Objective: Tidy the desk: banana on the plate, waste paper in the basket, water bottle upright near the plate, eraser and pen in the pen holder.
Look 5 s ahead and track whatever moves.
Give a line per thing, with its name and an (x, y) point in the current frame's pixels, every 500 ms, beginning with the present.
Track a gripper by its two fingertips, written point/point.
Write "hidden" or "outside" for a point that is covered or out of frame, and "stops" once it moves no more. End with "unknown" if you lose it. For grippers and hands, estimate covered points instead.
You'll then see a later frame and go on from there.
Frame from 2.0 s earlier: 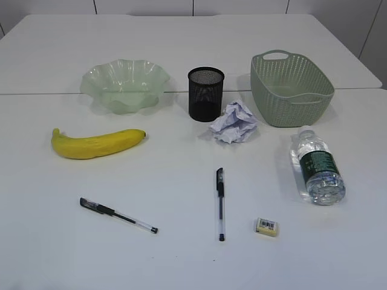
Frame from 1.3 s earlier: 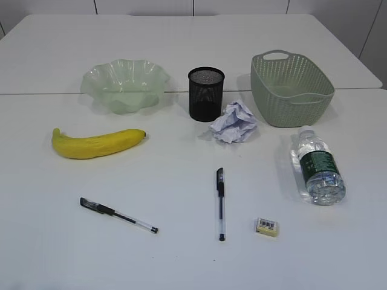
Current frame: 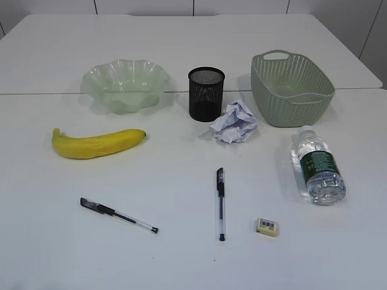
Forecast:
robot's left gripper: outside outside outside outside outside outside outside/(12, 95) (11, 105)/(39, 112) (25, 89)/(52, 97) (54, 108)/(77, 117) (64, 117)/(82, 129)

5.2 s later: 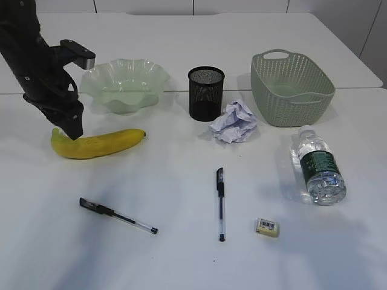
yellow banana: (97, 146) (97, 146) (96, 144) (84, 150) (89, 148) (100, 122) (106, 81) (113, 54) (119, 33) (122, 43) (125, 54)
robot's left gripper: (62, 124)/(79, 137) (72, 137)/(87, 151) (79, 140)/(94, 153) (84, 150)/(93, 158) (88, 156)/(97, 161) (103, 125)/(112, 129) (106, 81)/(115, 86) (112, 55)/(122, 59) (118, 30)/(130, 34) (124, 49)/(135, 52) (126, 63)/(136, 66)

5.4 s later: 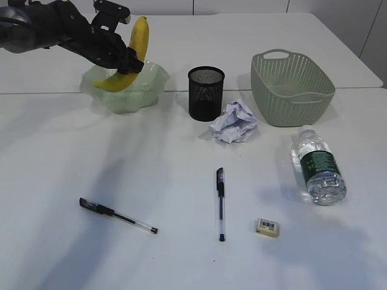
yellow banana: (128, 63) (134, 78) (137, 85) stops
robot's left gripper: (125, 66)/(136, 69) (122, 66)/(133, 71) (115, 66)/(129, 71) (114, 63)/(127, 68) (99, 67)/(114, 71) (73, 70)/(91, 73) (48, 71)/(69, 74) (23, 132)/(45, 136) outside/(19, 140) outside outside
robot's right gripper: outside outside outside outside outside outside outside (381, 175)/outside (372, 157)/outside (350, 137)/(376, 123) (315, 122)/(338, 107)

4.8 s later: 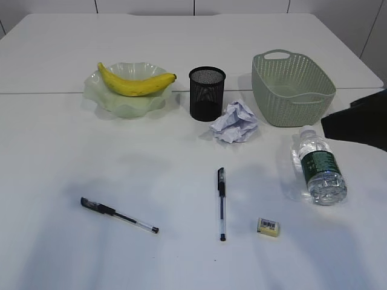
crumpled white paper: (234, 123) (234, 123) (234, 123) (234, 123) (234, 123) (233, 123) (233, 123) (233, 123) (233, 120) (231, 116) (227, 99)
robot's right gripper: (328, 129)/(352, 115) (307, 126)/(329, 107) (269, 137)/(289, 113) (258, 145)/(276, 123) (245, 129)/(264, 111) (234, 122)/(252, 106) (237, 124)/(255, 110) (240, 129)/(256, 116) (245, 121)/(248, 119) (245, 121)/(245, 121) (239, 101)/(239, 101)

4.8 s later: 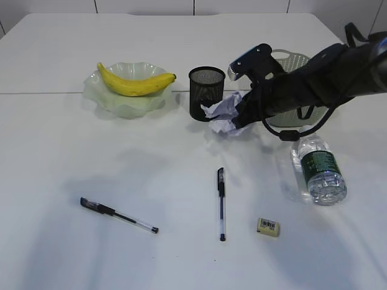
crumpled white paper: (230, 114) (223, 78) (240, 87) (271, 75) (280, 69) (288, 64) (293, 66) (293, 80) (294, 94) stops
robot's right gripper: (241, 111)/(241, 111) (240, 77)/(240, 77) (254, 81)/(254, 81) (290, 69)/(290, 69) (304, 54)/(304, 54) (310, 55)/(310, 55) (306, 61)/(306, 61) (300, 64)/(310, 58) (303, 71)/(317, 63) (311, 70)/(328, 64) (318, 69)/(338, 64)

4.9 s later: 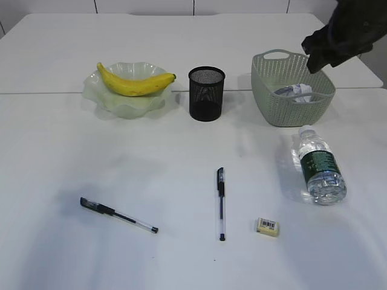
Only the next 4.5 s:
robot's right gripper: (315, 69)/(334, 64) (327, 69)/(348, 65) (324, 73)/(346, 71) (337, 111)/(361, 108) (322, 112)/(355, 108) (304, 133)/(334, 130) (297, 135)/(326, 132) (295, 142)/(323, 139) (295, 148)/(322, 145) (300, 148)/(318, 146)

